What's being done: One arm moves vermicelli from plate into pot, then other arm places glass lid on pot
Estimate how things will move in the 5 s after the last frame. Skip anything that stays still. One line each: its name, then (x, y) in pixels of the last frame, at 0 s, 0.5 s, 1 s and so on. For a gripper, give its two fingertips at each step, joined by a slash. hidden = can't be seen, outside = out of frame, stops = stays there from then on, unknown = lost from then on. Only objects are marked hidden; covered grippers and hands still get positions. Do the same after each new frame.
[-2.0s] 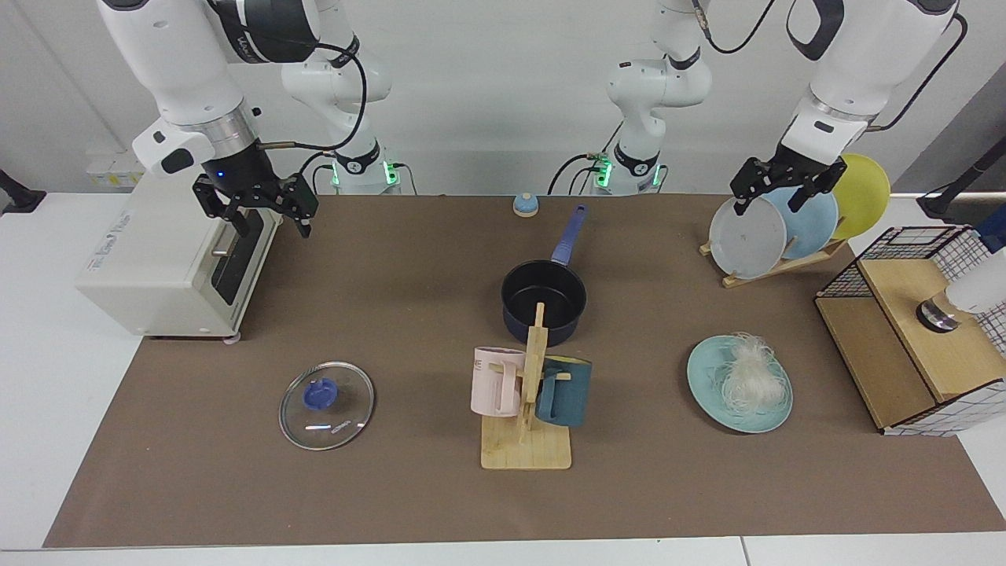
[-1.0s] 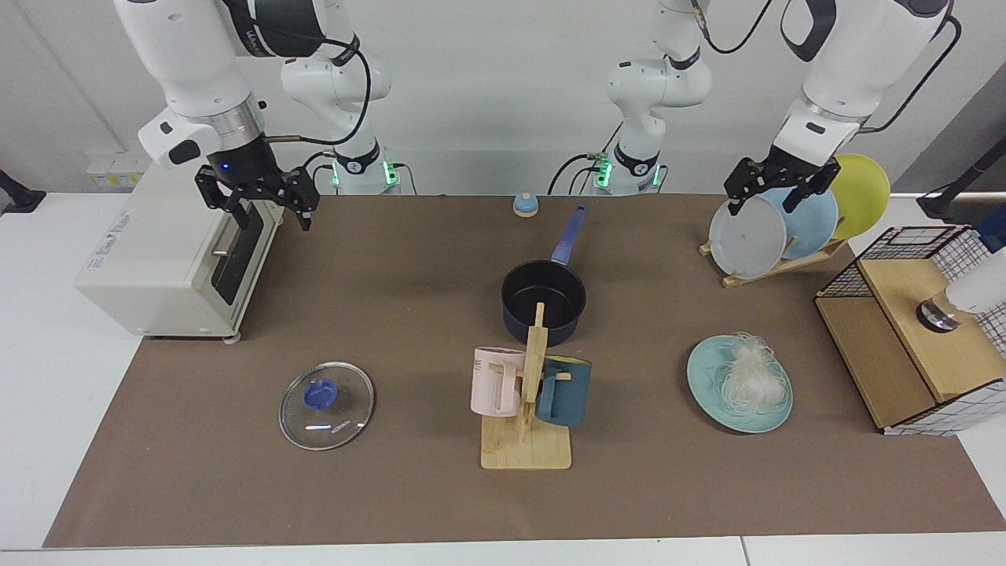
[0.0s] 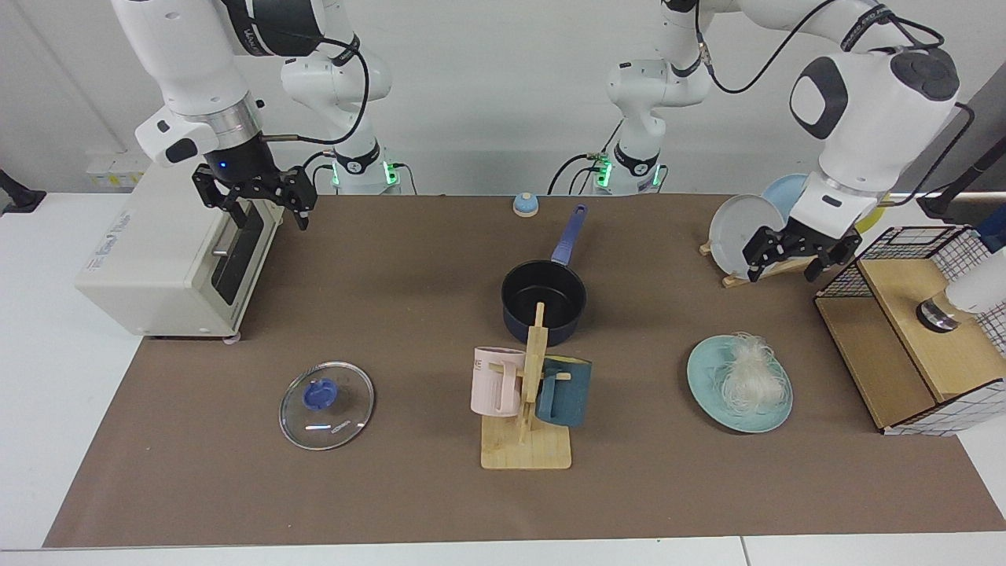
white vermicelli bundle: (753, 377) (753, 377) (753, 381) (753, 384) (754, 388) (758, 387) (775, 354) (781, 309) (773, 275) (764, 259) (758, 253)
glass lid with blue knob: (327, 406) (327, 406) (327, 406) (327, 406) (327, 406) (327, 406) (327, 406) (327, 406) (328, 403) (327, 396) (321, 330)
robot's left gripper: (752, 279)/(804, 279) (750, 336)/(800, 336) (739, 362)/(784, 361) (716, 365)/(759, 366) (723, 379)/(758, 379) (736, 381)/(748, 381) (752, 349)/(765, 349) (760, 303)/(774, 303) (752, 263)/(767, 264) (742, 257)/(756, 258) (737, 250)/(751, 250)
robot's right gripper: (249, 227)/(305, 228) (247, 231)/(303, 233) (253, 316)/(310, 318) (270, 388)/(323, 390) (293, 419)/(343, 420) (298, 399)/(346, 400) (300, 399)/(347, 400) (301, 399)/(346, 399) (308, 401)/(341, 401) (306, 391)/(341, 390) (300, 319)/(338, 318)

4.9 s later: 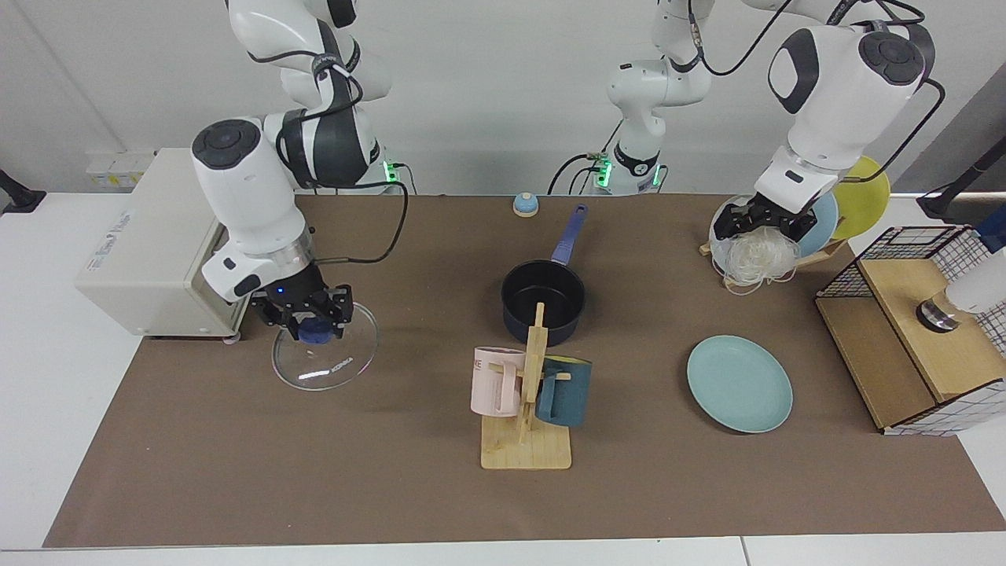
white vermicelli bundle: (758, 253) (758, 252) (757, 251) (687, 250) (606, 259) (560, 272) (544, 284) stops
glass lid with blue knob: (324, 346) (314, 290) (313, 274) (312, 274) (310, 274) (310, 274) (310, 274) (310, 274) (313, 274) (370, 264) (458, 252)
robot's left gripper: (737, 251)/(751, 251) (736, 250)/(750, 250) (736, 250)/(750, 250) (665, 240)/(678, 239) (575, 243)/(588, 242) (550, 268)/(562, 268) (532, 281)/(543, 281) (525, 286)/(547, 287) (527, 275)/(570, 275) (601, 270)/(649, 268) (649, 249)/(698, 245)
robot's right gripper: (303, 341)/(340, 340) (292, 281)/(330, 280) (291, 263)/(329, 262) (291, 263)/(329, 262) (289, 263)/(326, 263) (288, 263)/(325, 263) (288, 263)/(325, 263) (288, 263)/(325, 263) (289, 263)/(326, 263) (346, 253)/(383, 254) (445, 239)/(480, 243)

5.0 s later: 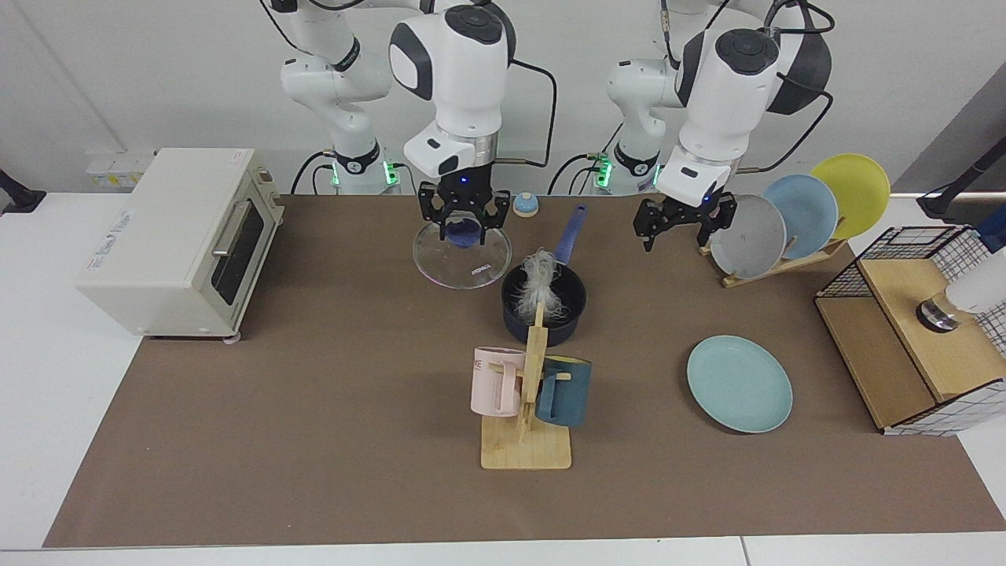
glass lid with blue knob: (462, 252) (523, 265) (538, 266) (548, 270) (547, 283) (544, 292) stops
robot's left gripper: (650, 248)/(699, 243) (700, 229)/(748, 228) stops
robot's right gripper: (447, 240)/(482, 244) (507, 255)/(540, 260) (532, 253)/(563, 258) (535, 257)/(565, 260) (531, 276)/(562, 278) (529, 286)/(559, 288) stops

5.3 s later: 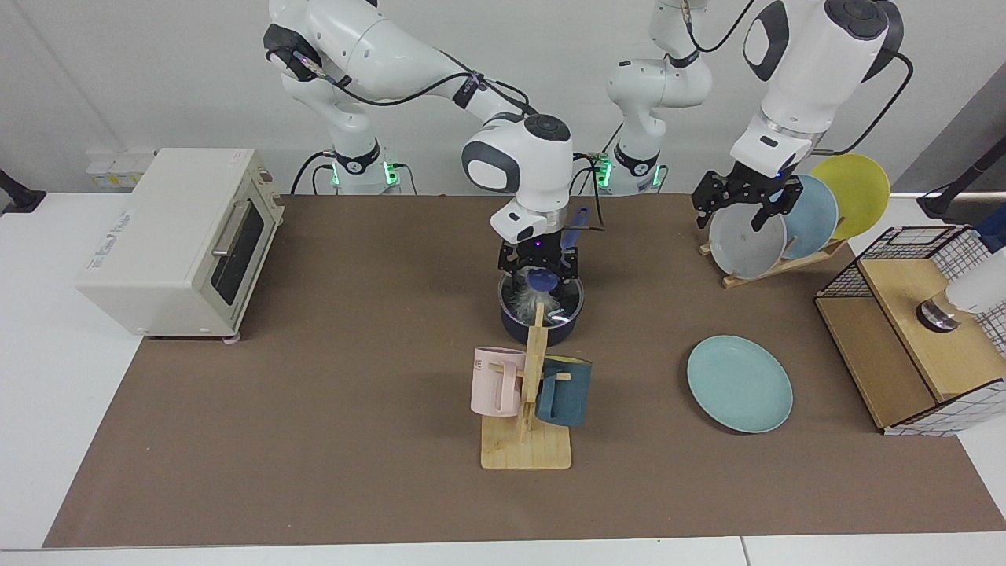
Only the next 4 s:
robot's right gripper: (517, 286)/(560, 292) (524, 281)/(568, 288) (519, 251)/(564, 259) (427, 208)/(480, 217) (331, 198)/(385, 207) (296, 206)/(349, 214) (295, 209)/(350, 213) (298, 210)/(353, 213) (290, 210)/(344, 215)

